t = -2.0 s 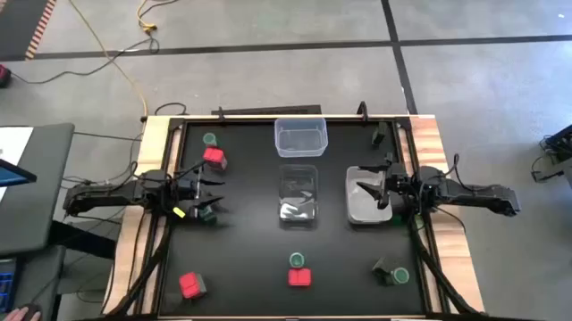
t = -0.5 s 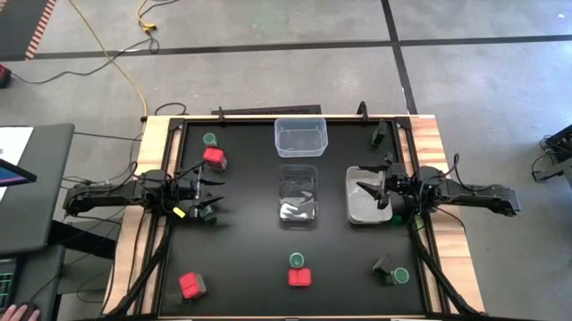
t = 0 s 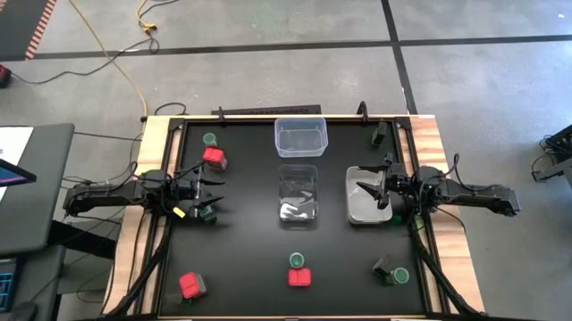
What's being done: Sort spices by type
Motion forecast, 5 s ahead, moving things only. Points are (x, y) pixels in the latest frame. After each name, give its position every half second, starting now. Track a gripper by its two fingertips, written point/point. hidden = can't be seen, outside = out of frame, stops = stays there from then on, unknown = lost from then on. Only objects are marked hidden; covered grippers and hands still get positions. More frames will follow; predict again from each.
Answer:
robot's right gripper: (357, 183)/(359, 167) (357, 183)/(359, 167) (357, 183)/(359, 167) (357, 183)/(359, 167) (357, 183)/(359, 167) (357, 183)/(359, 167) (357, 183)/(359, 167) (357, 183)/(359, 167) (357, 182)/(359, 166) (360, 179)/(362, 163) (377, 147)/(386, 134)

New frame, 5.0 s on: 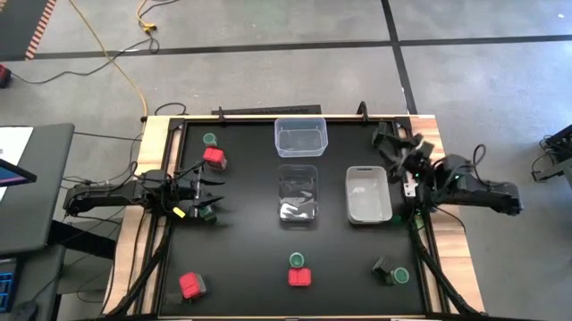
robot's right gripper: (377, 147)/(386, 134) (382, 110)/(400, 101) (384, 98)/(403, 98) (374, 111)/(391, 114) (373, 118)/(389, 121) (374, 125)/(391, 126) (377, 127)/(393, 128) (374, 132)/(390, 132) stops

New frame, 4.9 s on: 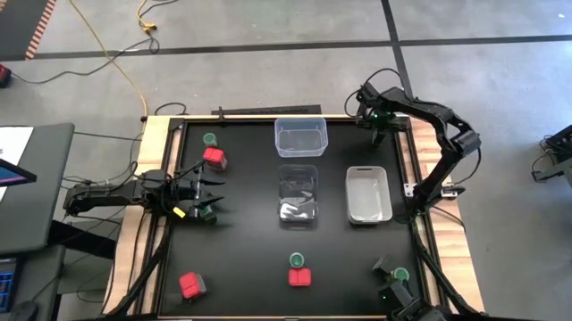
dark spice bottle: (379, 135) (381, 131) (382, 129) (377, 145) (370, 166) (367, 175) (365, 180) stops
robot's right gripper: (374, 129)/(388, 131) (378, 130)/(386, 130) (378, 120)/(386, 119) (375, 141)/(381, 136) (370, 173)/(371, 165) (367, 182)/(367, 173) (366, 185)/(366, 177) (365, 184)/(365, 176) stops

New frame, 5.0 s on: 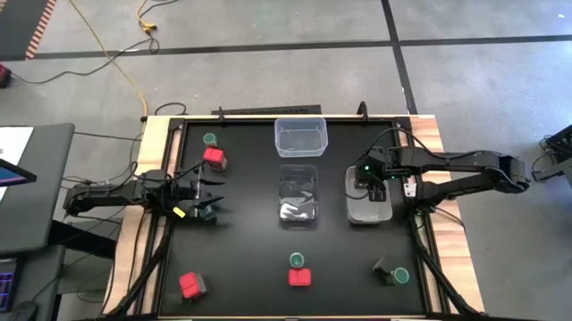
robot's left gripper: (226, 186)/(225, 198) (226, 186)/(225, 198) (226, 186)/(225, 198) (226, 186)/(225, 198) (226, 186)/(225, 198) (225, 177)/(225, 186) (218, 159)/(222, 168) (227, 148)/(233, 158) (233, 152)/(239, 162) (230, 147)/(241, 164) (228, 142)/(240, 159)
robot's right gripper: (364, 184)/(363, 173) (365, 182)/(365, 172) (367, 179)/(367, 167) (362, 174)/(367, 165) (348, 171)/(353, 168) (357, 184)/(361, 182) (359, 174)/(363, 171) (360, 167)/(365, 164) stops

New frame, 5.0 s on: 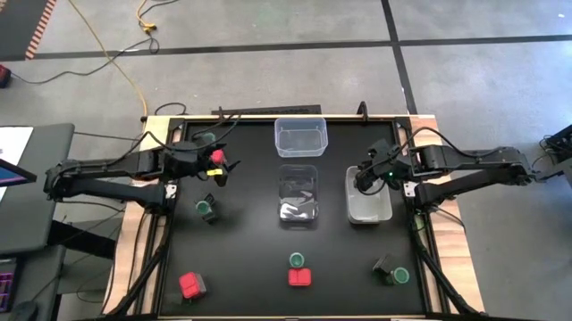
robot's left gripper: (228, 142)/(240, 159) (215, 128)/(229, 143) (204, 120)/(220, 133) (210, 115)/(218, 134) (212, 126)/(215, 144) (207, 128)/(208, 144) (210, 127)/(210, 143) (210, 129)/(210, 141) (210, 130)/(210, 140) (212, 128)/(212, 138) (223, 129)/(223, 140)

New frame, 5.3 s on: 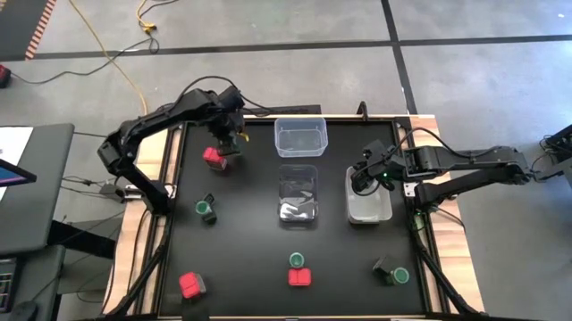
green-capped spice bottle: (229, 144) (247, 136) (266, 127) (279, 125) (283, 131) stops
robot's left gripper: (228, 133)/(230, 143) (230, 137)/(236, 146) (254, 104)/(259, 114) (283, 114)/(284, 125) (287, 120)/(287, 131) stops

